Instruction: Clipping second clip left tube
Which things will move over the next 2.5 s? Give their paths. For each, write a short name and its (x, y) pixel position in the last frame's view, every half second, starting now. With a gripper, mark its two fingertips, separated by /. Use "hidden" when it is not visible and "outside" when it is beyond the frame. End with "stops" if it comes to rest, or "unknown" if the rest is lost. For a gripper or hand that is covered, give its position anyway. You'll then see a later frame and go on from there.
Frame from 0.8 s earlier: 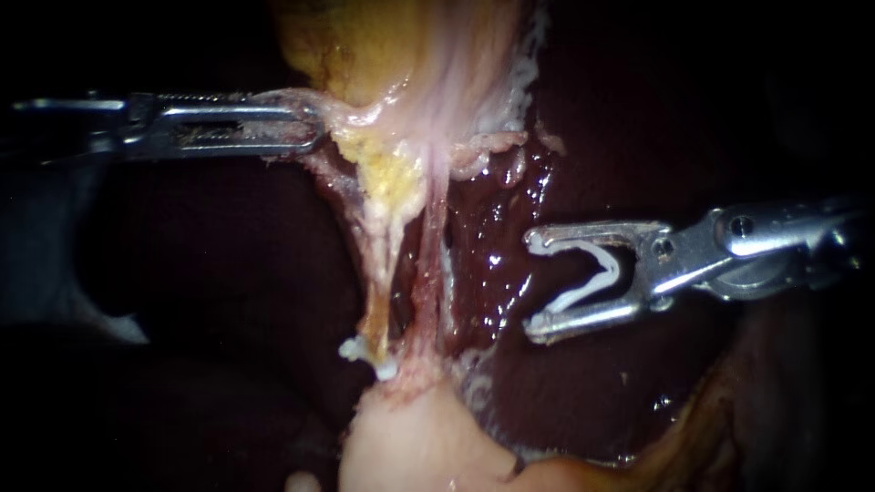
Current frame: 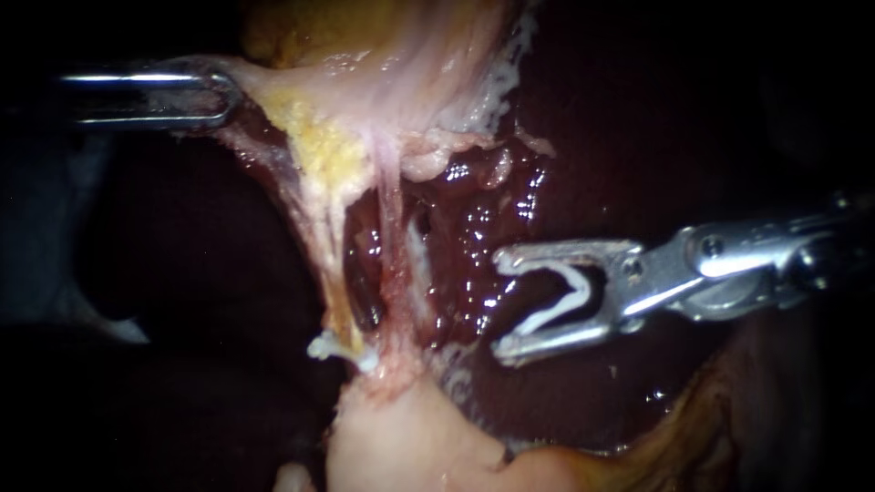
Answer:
white surgical clip: (552, 297) (447, 331) (419, 317) (383, 318) (347, 353) (335, 385)
left gripper: (238, 92)/(234, 107) (245, 97)/(241, 112) (247, 99)/(243, 114) (249, 100)/(245, 115) stops
right gripper: (496, 260)/(499, 354) (398, 299)/(391, 384) (371, 287)/(365, 368) (338, 290)/(334, 369) (302, 324)/(299, 406) (287, 354)/(283, 437)

